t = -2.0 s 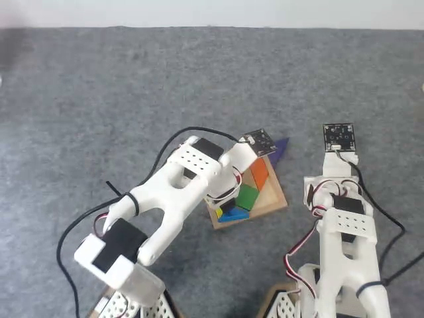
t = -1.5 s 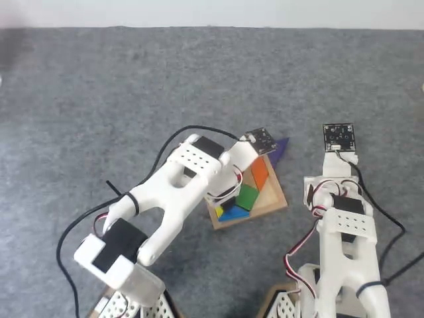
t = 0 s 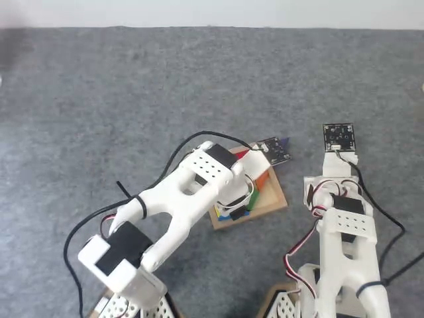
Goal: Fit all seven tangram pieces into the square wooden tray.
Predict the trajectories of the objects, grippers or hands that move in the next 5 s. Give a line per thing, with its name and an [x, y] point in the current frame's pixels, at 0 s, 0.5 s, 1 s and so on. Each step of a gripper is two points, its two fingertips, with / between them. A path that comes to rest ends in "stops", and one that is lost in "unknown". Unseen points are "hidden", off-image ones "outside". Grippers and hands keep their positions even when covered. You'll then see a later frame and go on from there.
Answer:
square wooden tray: [239, 183] [239, 183] [239, 183] [239, 183] [239, 183] [239, 183] [239, 183] [239, 183] [222, 179] [213, 178] [213, 178]
red large triangle: [231, 162] hidden hidden [231, 162] [231, 162] [231, 162] [231, 162] [231, 162] [221, 159] [217, 158] [217, 158]
yellow large triangle: [219, 187] [219, 187] [219, 187] [219, 187] [219, 187] [219, 187] [219, 187] [219, 187] [201, 178] [193, 174] [193, 174]
green square: [246, 197] [245, 196] [244, 195] [244, 194] [244, 194] [244, 194] [244, 194] [244, 194] [223, 191] [212, 190] [212, 190]
blue small triangle: [233, 213] [233, 211] [232, 210] [232, 209] [232, 209] [232, 209] [232, 209] [232, 209] [207, 202] [194, 198] [194, 198]
orange parallelogram: [259, 170] [259, 169] [258, 168] [258, 168] [258, 168] [258, 168] [258, 168] [258, 168] [244, 171] [237, 173] [237, 173]
tan small triangle: hidden hidden [248, 176] [248, 176] [248, 176] [248, 176] [248, 176] [248, 176] [232, 176] [224, 176] [224, 176]
left gripper: [229, 204]/[235, 211] [227, 201]/[233, 207] [218, 193]/[225, 198] [175, 170]/[184, 172] [130, 167]/[140, 164] [119, 164]/[129, 160] stops
right gripper: [322, 205]/[331, 205] [322, 205]/[331, 205] [322, 205]/[331, 205] [319, 201]/[328, 200] [301, 187]/[310, 184] [286, 188]/[295, 184] [286, 190]/[295, 186] [284, 190]/[293, 187] [261, 191]/[270, 187] [266, 172]/[274, 172] [273, 151]/[286, 155]

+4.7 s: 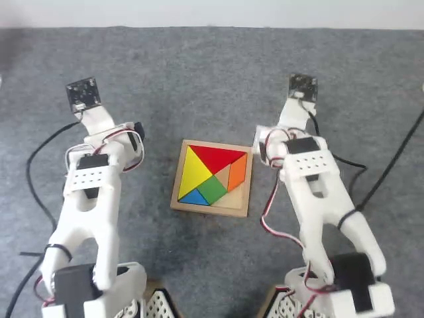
purple medium triangle: hidden [276, 150] [275, 152] [278, 153] [288, 156] [287, 153] [287, 152] [286, 165] [286, 187] hidden hidden
right gripper: [276, 159]/[285, 161] [271, 145]/[286, 151] [269, 145]/[284, 150] [272, 148]/[287, 150] [289, 152]/[302, 152] [282, 146]/[295, 150] [281, 147]/[295, 150] [283, 155]/[296, 153] [290, 169]/[300, 161] [284, 190]/[296, 180] [282, 188]/[294, 179]

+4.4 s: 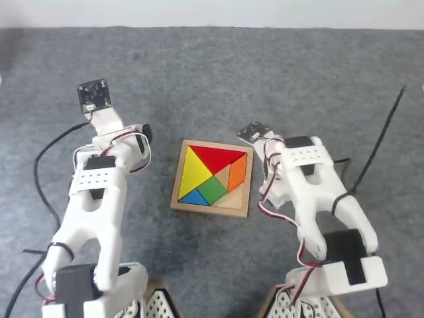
right gripper: [285, 190]/[296, 180] [282, 189]/[294, 179] [280, 187]/[292, 178] [277, 185]/[290, 177] [275, 182]/[290, 176] [275, 179]/[291, 174] [276, 176]/[292, 173] [272, 168]/[288, 171] stops

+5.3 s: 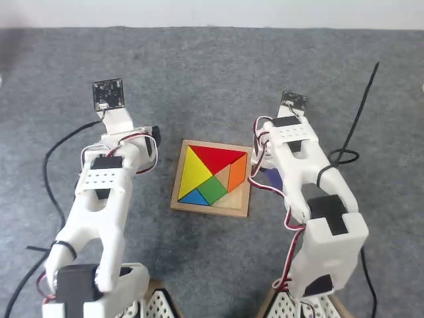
right gripper: [269, 167]/[287, 170] [271, 165]/[287, 162] [273, 162]/[287, 153] [273, 167]/[290, 162] [268, 176]/[290, 174] [267, 179]/[289, 178] [267, 181]/[289, 180] [266, 182]/[289, 182] [267, 179]/[287, 181] [271, 169]/[287, 176] [274, 167]/[289, 175]

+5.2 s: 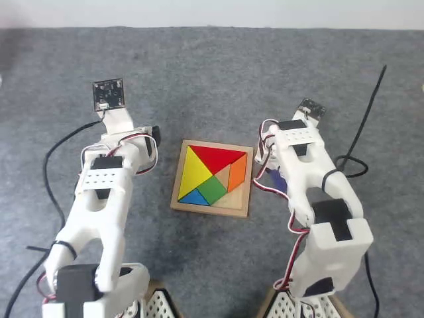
purple medium triangle: [280, 180] [279, 179] [278, 179] [278, 179] [277, 178] [275, 179] [279, 177] [283, 175] [279, 175] [260, 177] [241, 180]
right gripper: [274, 167]/[289, 175] [273, 168]/[289, 173] [271, 166]/[288, 167] [269, 168]/[287, 165] [264, 169]/[285, 168] [259, 176]/[282, 176] [265, 176]/[286, 177] [274, 174]/[292, 176] [271, 174]/[287, 174] [253, 177]/[267, 173] [234, 180]/[247, 172]

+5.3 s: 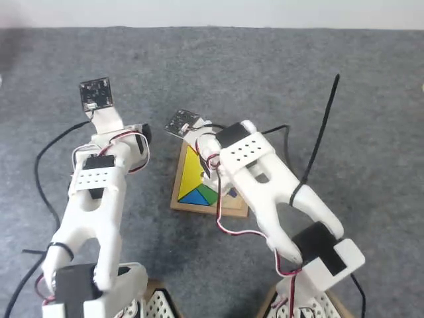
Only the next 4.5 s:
purple medium triangle: [230, 182] [231, 181] [231, 179] [237, 178] [238, 177] [230, 189] [230, 194] [229, 199] [228, 201] [224, 200]
right gripper: [223, 182]/[235, 172] [221, 173]/[237, 175] [221, 170]/[237, 176] [231, 167]/[246, 174] [232, 163]/[247, 170] [225, 175]/[240, 181] [227, 181]/[243, 186] [229, 186]/[244, 191] [228, 189]/[243, 193] [221, 193]/[237, 195]

